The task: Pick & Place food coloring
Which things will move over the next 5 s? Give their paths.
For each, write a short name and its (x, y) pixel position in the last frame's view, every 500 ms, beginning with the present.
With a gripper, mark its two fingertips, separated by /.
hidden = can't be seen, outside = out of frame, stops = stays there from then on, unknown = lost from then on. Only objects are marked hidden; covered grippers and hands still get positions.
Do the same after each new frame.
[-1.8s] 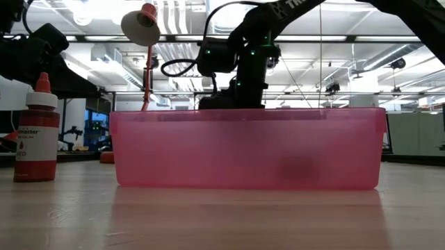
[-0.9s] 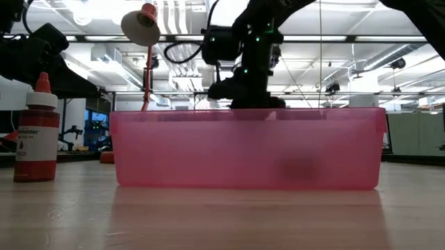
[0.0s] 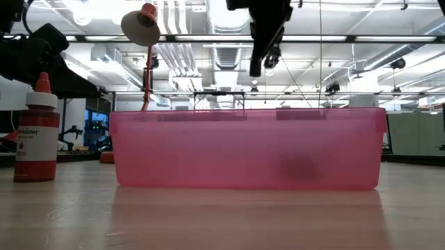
small dark food coloring bottle: (257, 60) (264, 72) hidden hidden hidden hidden hidden hidden hidden hidden hidden
robot's right gripper: (258, 60)/(258, 62) (267, 72)/(264, 74) (273, 113)/(270, 114) (264, 141)/(261, 140) (266, 150)/(263, 150) (268, 152)/(265, 151) (272, 151)/(265, 150) (262, 113)/(257, 115) (289, 50)/(284, 60) (351, 29)/(343, 48) (414, 62)/(404, 72)

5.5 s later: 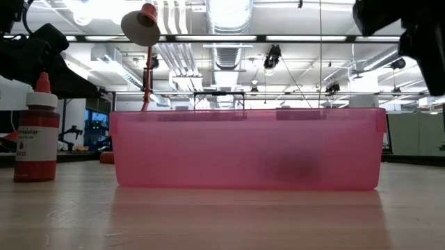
yellow food coloring bottle: hidden hidden hidden hidden hidden (432, 62) (390, 53) (337, 42) (284, 31) (247, 66) (233, 101)
robot's right gripper: outside/(441, 94) outside outside outside outside outside/(444, 71) (400, 10)/(385, 26) (335, 8)/(324, 22) (291, 20)/(282, 32) (250, 53)/(244, 61) (241, 91)/(235, 95)

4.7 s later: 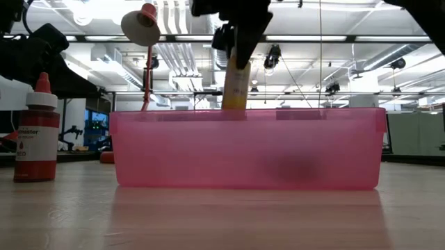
yellow food coloring bottle: (237, 81) (231, 115) (232, 121) (234, 127) (235, 133) stops
robot's right gripper: (244, 68)/(238, 75) (236, 99)/(231, 103) (237, 116)/(231, 118) (244, 128)/(237, 131) (240, 128)/(234, 130) (239, 97)/(231, 104) (246, 53)/(239, 74) (257, 43)/(256, 62) (279, 72)/(282, 79) (273, 86)/(290, 90) (269, 104)/(293, 106)

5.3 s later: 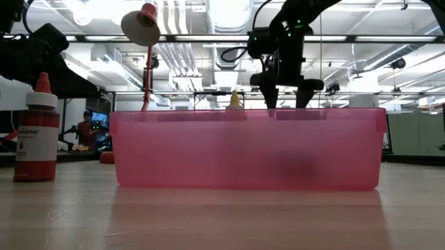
orange food coloring bottle: hidden hidden hidden hidden hidden (288, 113) (285, 85) (284, 46) (283, 25) (277, 20) (256, 45)
robot's right gripper: (272, 117)/(297, 117) (275, 130)/(300, 131) (278, 136)/(299, 136) (283, 137)/(297, 137) (289, 138)/(297, 138) (286, 121)/(293, 120) (282, 84)/(286, 85) (283, 39)/(284, 44) (292, 17)/(290, 25) (287, 11)/(283, 23) (260, 32)/(258, 43)

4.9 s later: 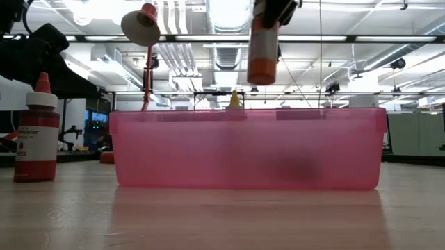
orange food coloring bottle: (264, 39) (243, 64) (238, 86) (234, 107) (237, 122) (235, 130) stops
robot's right gripper: (270, 29)/(267, 40) (241, 63)/(241, 70) (238, 84)/(241, 90) (234, 94)/(243, 100) (233, 118)/(246, 122) (227, 125)/(241, 127) (233, 127)/(246, 128) (231, 127)/(247, 129) (226, 119)/(249, 122) (224, 68)/(243, 77) (249, 17)/(263, 34)

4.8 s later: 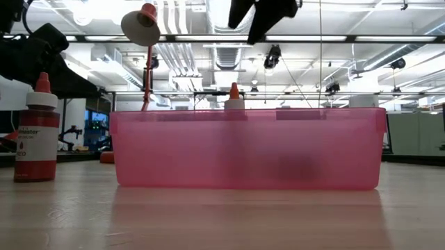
robot's right gripper: (235, 31)/(251, 45) (273, 22)/(280, 36) (257, 59)/(265, 66) (231, 93)/(242, 98) (210, 118)/(224, 123) (215, 137)/(226, 140) (211, 144)/(223, 147) (212, 150)/(222, 152) (216, 152)/(222, 153) stops

